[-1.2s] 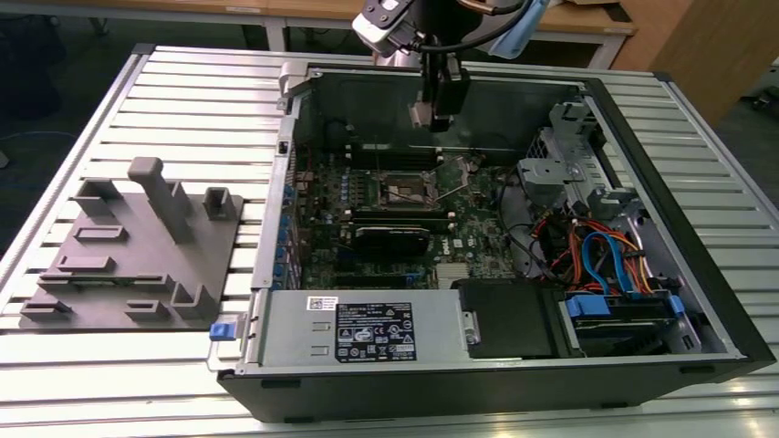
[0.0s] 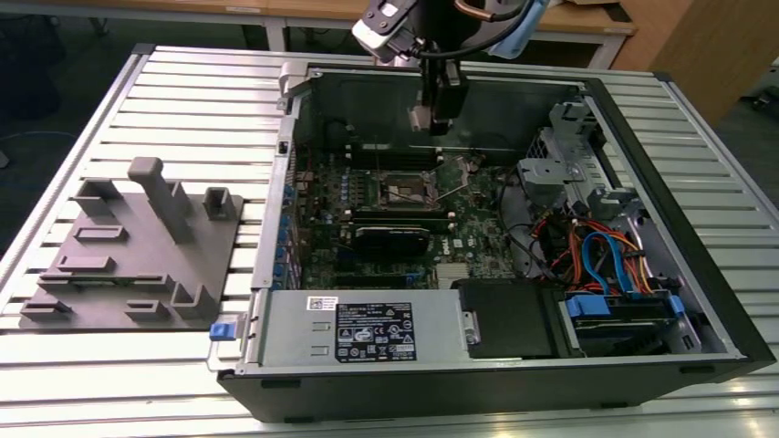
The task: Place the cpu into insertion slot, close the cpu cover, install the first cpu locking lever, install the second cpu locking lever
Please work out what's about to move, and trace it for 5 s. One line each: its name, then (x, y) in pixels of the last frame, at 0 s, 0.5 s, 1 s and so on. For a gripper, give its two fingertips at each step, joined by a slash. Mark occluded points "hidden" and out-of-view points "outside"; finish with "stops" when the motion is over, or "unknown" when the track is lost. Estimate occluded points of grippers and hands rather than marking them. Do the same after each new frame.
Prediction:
silver cpu chip: (428, 118) (428, 119) (428, 121) (428, 122) (427, 124) (427, 125) (427, 126) (427, 127) (427, 128) (427, 132) (424, 137)
gripper: (435, 144)/(428, 120) (434, 146)/(427, 122) (434, 146)/(427, 123) (434, 146)/(427, 123) (434, 148)/(427, 124) (433, 151)/(426, 128) (433, 153)/(426, 129) (433, 153)/(426, 129) (433, 153)/(426, 129) (431, 158)/(425, 134) (429, 163)/(424, 139)

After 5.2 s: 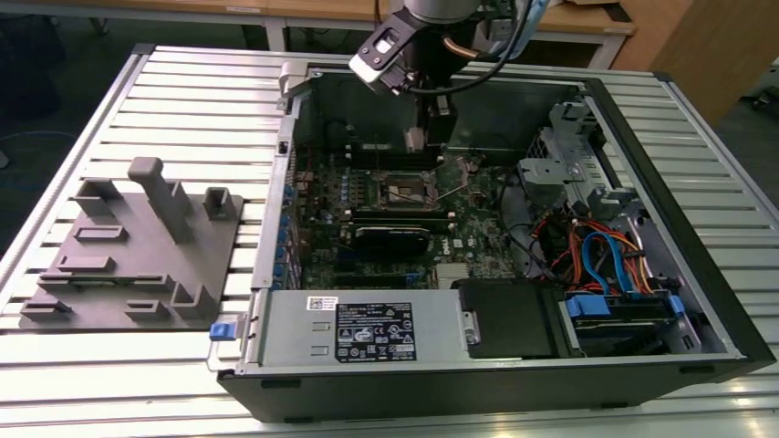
silver cpu chip: (424, 139) (423, 140) (423, 141) (422, 142) (422, 143) (422, 144) (421, 144) (420, 147) (419, 149) stops
gripper: (428, 164)/(423, 141) (427, 165)/(422, 142) (427, 165)/(422, 142) (427, 166)/(422, 143) (427, 168)/(421, 145) (426, 169)/(421, 146) (426, 170)/(421, 146) (426, 170)/(421, 147) (426, 173)/(420, 150) (424, 178)/(419, 154) (420, 180)/(416, 157)

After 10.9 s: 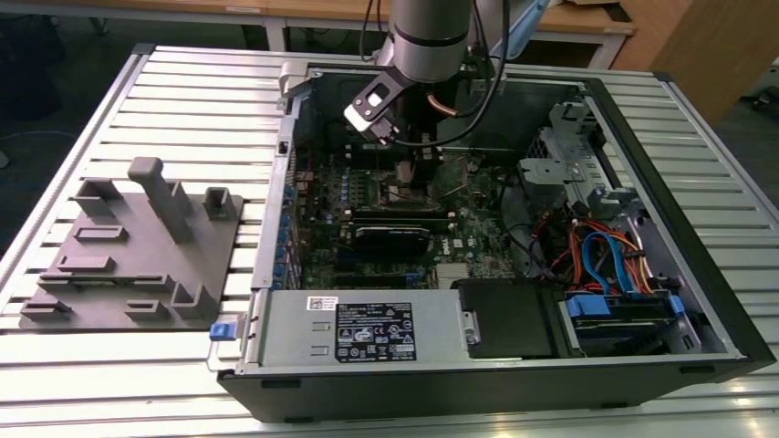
silver cpu chip: (413, 172) (413, 172) (412, 174) (411, 178) (411, 179) (410, 180) (410, 181) (408, 182) stops
gripper: (416, 196)/(413, 173) (416, 196)/(413, 174) (416, 198)/(412, 175) (415, 201)/(412, 179) (413, 203)/(410, 181) (412, 204)/(409, 181) (412, 205)/(409, 182) (410, 206)/(407, 184) stops

